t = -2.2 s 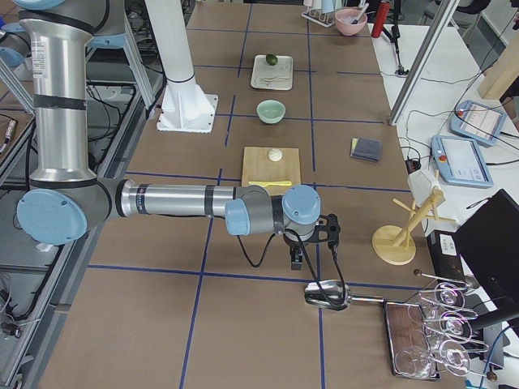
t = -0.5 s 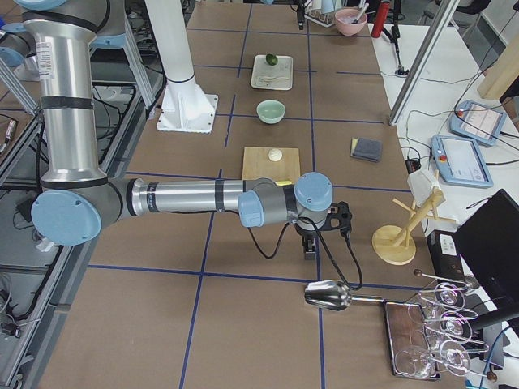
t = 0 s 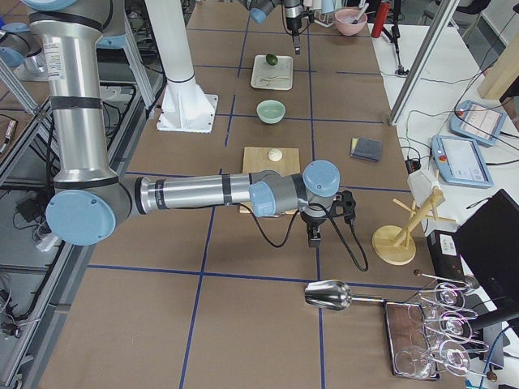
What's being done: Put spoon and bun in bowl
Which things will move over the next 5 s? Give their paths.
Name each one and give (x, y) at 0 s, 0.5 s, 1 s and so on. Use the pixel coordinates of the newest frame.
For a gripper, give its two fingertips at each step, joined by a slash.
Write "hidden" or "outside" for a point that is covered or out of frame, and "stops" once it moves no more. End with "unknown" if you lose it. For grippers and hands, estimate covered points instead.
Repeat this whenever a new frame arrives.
white spoon: (272, 79) (272, 79) (272, 79) (272, 79) (272, 78) (272, 78) (276, 77) (283, 76) (289, 76) (288, 84) (287, 89)
left gripper (near arm): (314, 247)/(314, 243) (313, 226)/(313, 222) (312, 205)/(312, 201) (307, 193)/(307, 188) (305, 187)/(305, 183) (304, 185)/(304, 182) (299, 179)/(299, 175) (291, 169)/(291, 164) (283, 160)/(283, 155) (272, 160)/(272, 154) (272, 160)/(272, 154)
right gripper (far arm): (298, 55)/(298, 51) (290, 67)/(290, 63) (283, 78)/(283, 74) (279, 81)/(279, 77) (278, 80)/(278, 77) (278, 79)/(278, 76) (280, 78)/(280, 76) (284, 78)/(284, 75) (288, 79)/(288, 75) (287, 85)/(287, 82) (286, 90)/(286, 87)

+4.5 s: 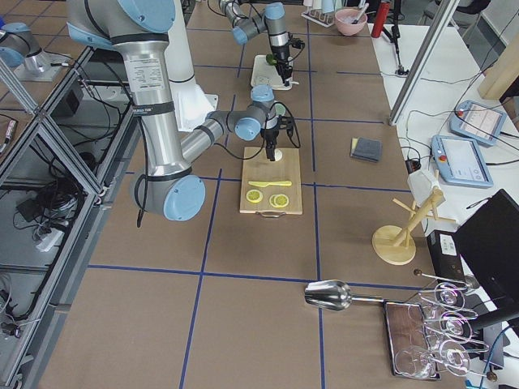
white spoon: (288, 83) (287, 89) (285, 94) (285, 98) hidden hidden hidden hidden (280, 107) stops
round white bun: (277, 155) (277, 155) (278, 156) (281, 155) (286, 150) (288, 142) (287, 132) (281, 120) (275, 108) (271, 107) (270, 113)
left gripper (near arm): (272, 160)/(272, 154) (272, 160)/(272, 154) (272, 160)/(272, 155) (274, 158)/(274, 153) (279, 153)/(279, 149) (281, 145)/(281, 140) (280, 136)/(280, 131) (274, 123)/(274, 119) (268, 111)/(268, 106) (267, 106)/(267, 102) (268, 107)/(268, 102)
right gripper (far arm): (287, 85)/(287, 82) (286, 90)/(286, 87) (285, 95)/(285, 93) (283, 100)/(283, 97) (281, 102)/(281, 99) (287, 91)/(287, 87) (294, 76)/(294, 72) (302, 55)/(302, 51) (311, 33)/(311, 29) outside outside

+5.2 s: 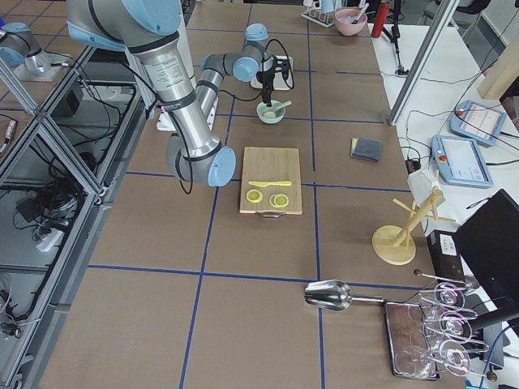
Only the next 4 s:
left gripper (near arm): (268, 107)/(268, 102) (291, 138)/(291, 134) (309, 179)/(309, 174) (319, 233)/(319, 229) (310, 284)/(310, 279) (306, 295)/(306, 290) (303, 299)/(303, 294) stops

